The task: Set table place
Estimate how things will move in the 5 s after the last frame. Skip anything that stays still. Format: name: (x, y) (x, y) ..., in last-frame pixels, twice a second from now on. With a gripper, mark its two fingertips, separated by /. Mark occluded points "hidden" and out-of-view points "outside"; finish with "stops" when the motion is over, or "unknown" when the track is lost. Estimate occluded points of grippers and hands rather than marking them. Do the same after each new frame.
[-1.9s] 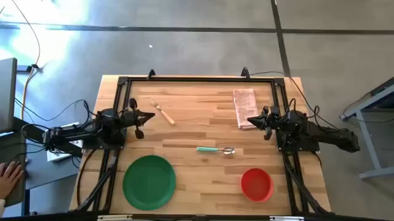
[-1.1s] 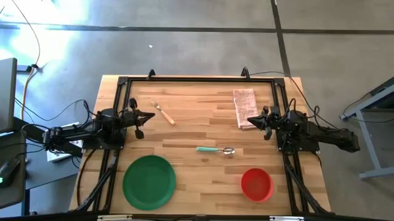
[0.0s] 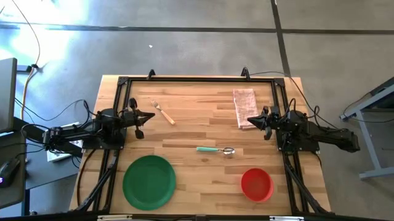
robot's left gripper: (155, 115)/(155, 115) (155, 115)/(155, 115) (151, 105)/(151, 105) (169, 104)/(169, 104) (184, 108)/(184, 108) stops
robot's right gripper: (247, 119)/(247, 119) (247, 119)/(247, 119) (248, 117)/(248, 117) (255, 107)/(255, 107) (266, 123)/(266, 123) (274, 154)/(274, 154) (268, 172)/(274, 168) (261, 177)/(268, 173) stops

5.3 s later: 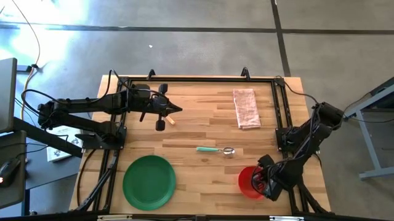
red bowl: (254, 182) (241, 157) (226, 137) (219, 134) (211, 131) (208, 129) (205, 128) (203, 126) (196, 122) (175, 131) (148, 158)
robot's left gripper: (182, 110)/(182, 110) (185, 128)/(185, 128) (195, 126)/(192, 131) (202, 127)/(198, 129) (200, 129)/(196, 131) (196, 135)/(192, 136) (194, 136)/(193, 136) (193, 133)/(193, 133) (190, 133)/(190, 133) (171, 141)/(171, 141) (151, 176)/(151, 176)
robot's right gripper: (264, 174)/(264, 174) (252, 149)/(252, 149) (234, 127)/(234, 127) (229, 120)/(229, 120) (218, 120)/(218, 120) (213, 121)/(213, 121) (212, 118)/(212, 118) (211, 116)/(212, 113) (223, 106)/(226, 101) (243, 96)/(247, 91) (240, 94)/(244, 89)

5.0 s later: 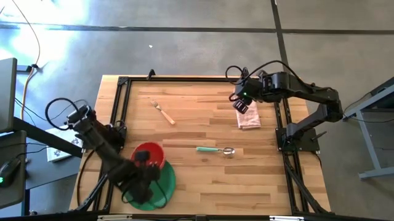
red bowl: (148, 158) (145, 171) (144, 180) (145, 181) (148, 181) stops
robot's left gripper: (151, 176)/(151, 176) (148, 197)/(148, 197) (148, 197)/(148, 197) (151, 197)/(151, 198) (156, 189)/(157, 195) (159, 184)/(160, 190) (154, 172)/(155, 177) (143, 155)/(144, 160) (156, 150)/(154, 155) (156, 152)/(154, 156) (160, 153)/(157, 156)

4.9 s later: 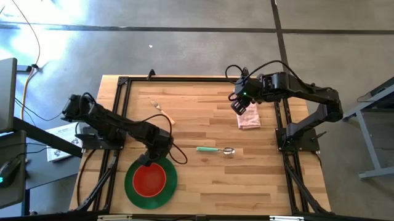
red bowl: (149, 180) (150, 178) (148, 176) (149, 177) (149, 177) (150, 177) (150, 177) (150, 177) (150, 177) (152, 177) (167, 170)
green plate: (151, 181) (151, 179) (150, 177) (151, 178) (152, 178) (152, 178) (152, 178) (152, 178) (152, 178) (154, 178) (170, 167)
spoon with teal handle: (216, 150) (216, 150) (216, 150) (216, 150) (217, 150) (220, 152) (222, 153) (227, 158) (235, 169) (238, 174) (239, 174)
robot's left gripper: (159, 152)/(157, 156) (160, 154)/(159, 156) (162, 154)/(162, 155) (163, 154)/(163, 155) (165, 154)/(164, 155) (165, 154)/(164, 155) (165, 154)/(164, 155) (165, 154)/(165, 155) (165, 154)/(165, 155) (166, 155)/(166, 156) (181, 140)/(181, 140)
robot's right gripper: (238, 98)/(242, 93) (238, 99)/(242, 94) (227, 127)/(227, 127) (222, 146)/(222, 146) (227, 155)/(227, 155) (226, 151)/(226, 151) (230, 151)/(230, 151) (243, 160)/(243, 160) (251, 177)/(251, 177) (245, 176)/(245, 176) (242, 161)/(242, 161)

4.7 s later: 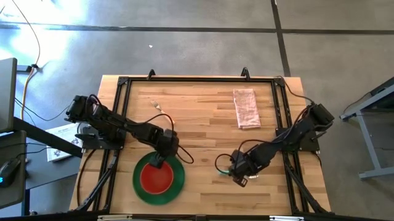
red bowl: (156, 177) (174, 165) (187, 158) (193, 156) (195, 152) (195, 152) (195, 152) (195, 152) (196, 152) (199, 152) (202, 152)
green plate: (159, 178) (178, 160) (194, 150) (201, 149) stops
robot's left gripper: (170, 153)/(170, 154) (186, 129)/(186, 129) (195, 132)/(195, 132) (204, 122)/(204, 124) (202, 123)/(202, 123) (182, 123)/(182, 123) (161, 126)/(161, 126) (150, 124)/(150, 124) (142, 121)/(142, 121) (141, 117)/(141, 117) (141, 116)/(141, 116)
robot's right gripper: (244, 170)/(244, 170) (243, 157)/(243, 157) (243, 155)/(243, 155) (243, 155)/(243, 155) (242, 152)/(242, 152) (218, 141)/(218, 141) (213, 139)/(213, 139) (208, 143)/(208, 143) (208, 139)/(209, 133) (201, 142)/(203, 135) (205, 143)/(206, 139)

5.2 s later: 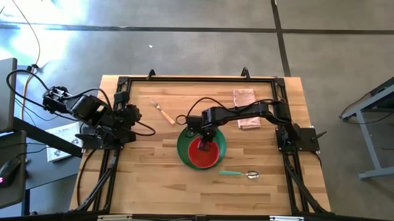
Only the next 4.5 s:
robot's left gripper: (141, 116)/(141, 116) (141, 116)/(141, 116) (141, 116)/(141, 116) (141, 116)/(141, 116) (141, 116)/(141, 116) (145, 119)/(145, 121) (162, 119)/(161, 125) (168, 120)/(164, 124) (171, 117)/(168, 119) (170, 116)/(166, 118)
robot's right gripper: (206, 140)/(207, 139) (209, 136)/(209, 135) (201, 136)/(202, 134) (195, 135)/(196, 133) (200, 136)/(200, 133) (199, 125)/(200, 122) (212, 114)/(213, 111) (219, 114)/(221, 111) (222, 120)/(223, 118) (222, 119)/(224, 116)

